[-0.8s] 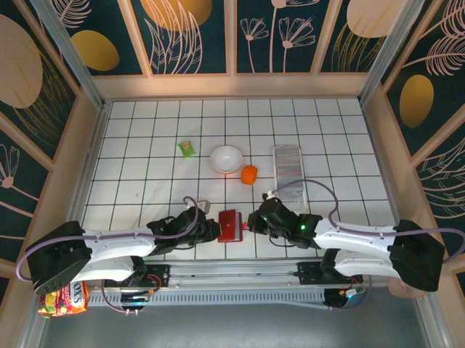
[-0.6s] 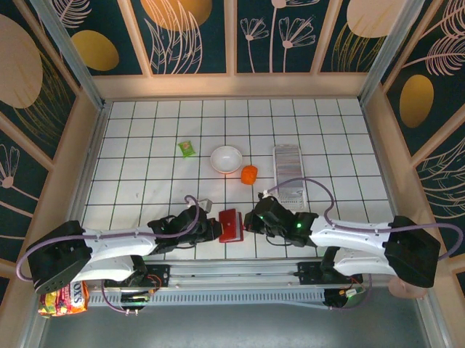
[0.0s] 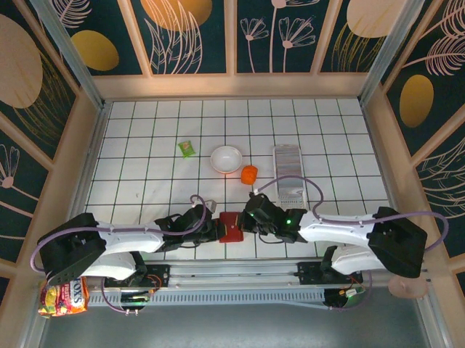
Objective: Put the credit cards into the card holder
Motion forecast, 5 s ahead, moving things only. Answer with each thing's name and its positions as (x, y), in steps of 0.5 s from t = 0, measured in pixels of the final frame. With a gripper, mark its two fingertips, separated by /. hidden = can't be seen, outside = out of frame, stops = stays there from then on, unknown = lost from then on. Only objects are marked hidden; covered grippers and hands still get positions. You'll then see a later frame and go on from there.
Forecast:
robot's left gripper: (225, 230)/(225, 230) (225, 230)/(225, 230) (225, 230)/(225, 230) (225, 230)/(225, 230) (225, 230)/(225, 230) (223, 230)/(223, 230) (215, 227)/(217, 226) (160, 187)/(183, 176) (117, 160)/(139, 143) (102, 177)/(126, 163) (118, 166)/(143, 158)
robot's right gripper: (239, 221)/(239, 221) (233, 223)/(233, 223) (235, 224)/(235, 224) (234, 223)/(234, 223) (232, 223)/(232, 223) (231, 226)/(231, 226) (229, 225)/(229, 225) (221, 195)/(237, 198) (310, 129)/(333, 135) (316, 163)/(338, 167) (315, 157)/(339, 161)

